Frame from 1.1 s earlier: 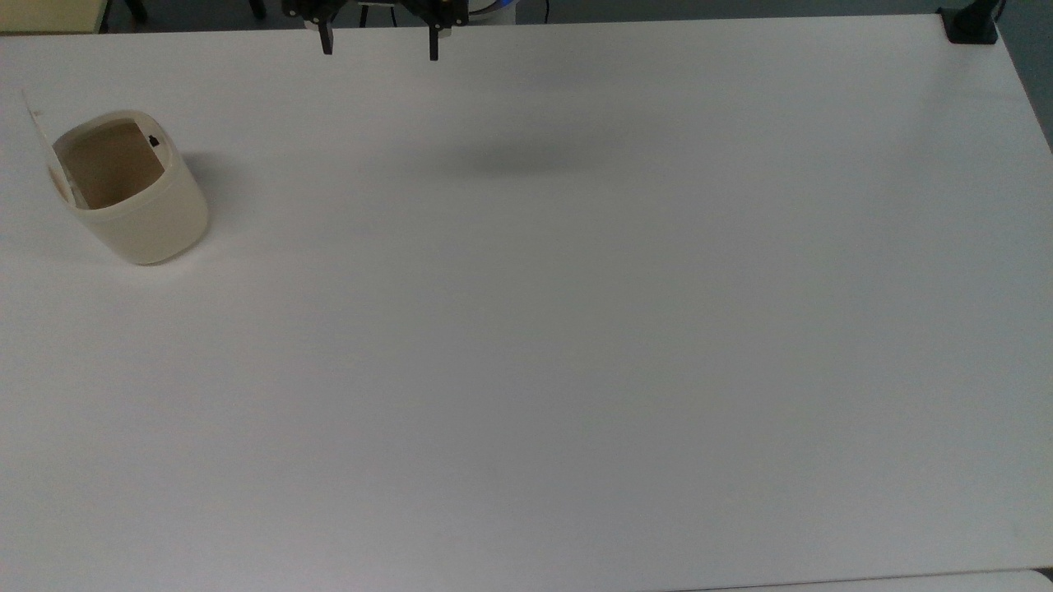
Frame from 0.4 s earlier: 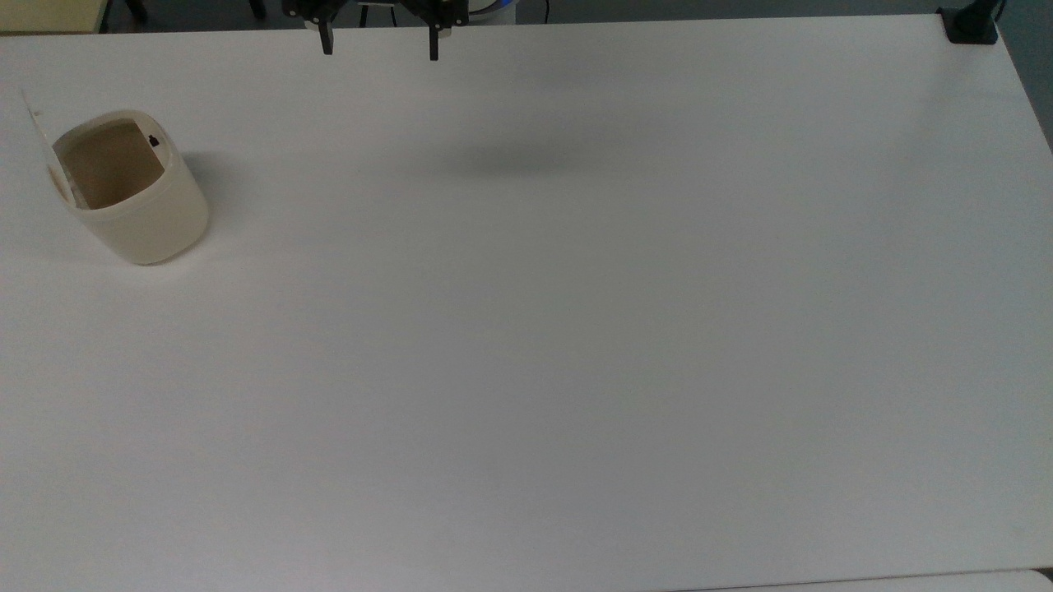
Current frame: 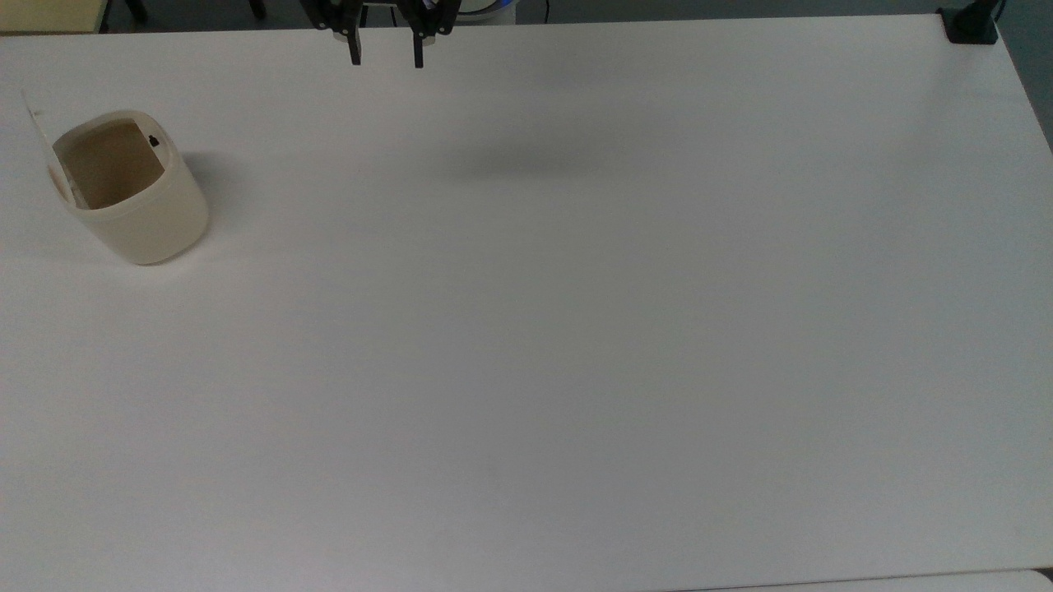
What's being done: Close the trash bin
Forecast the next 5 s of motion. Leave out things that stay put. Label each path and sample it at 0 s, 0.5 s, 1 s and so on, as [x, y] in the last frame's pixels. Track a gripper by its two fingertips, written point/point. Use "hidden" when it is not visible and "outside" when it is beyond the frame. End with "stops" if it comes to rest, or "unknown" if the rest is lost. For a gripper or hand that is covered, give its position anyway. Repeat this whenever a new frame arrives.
cream trash bin lid: [53, 153] [53, 153] [53, 153] [53, 153] [53, 153] [53, 153] [86, 158] [104, 162] stops
gripper: [355, 62]/[414, 66] [385, 67]/[386, 67] [299, 74]/[299, 74] [63, 65]/[63, 66] outside [1, 115]/[2, 116] [74, 141]/[74, 142] [125, 160]/[125, 160] [130, 166]/[130, 166] [154, 132]/[155, 133] [230, 81]/[230, 81]

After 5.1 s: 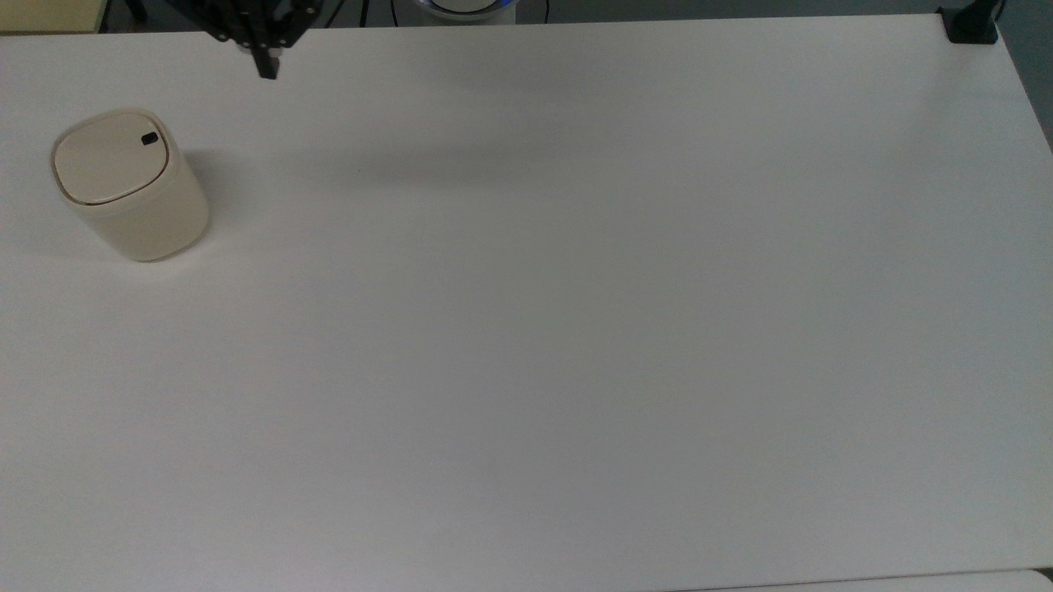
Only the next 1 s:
gripper: [272, 76]/[273, 77] [374, 71]/[375, 71] [346, 68]/[397, 70]

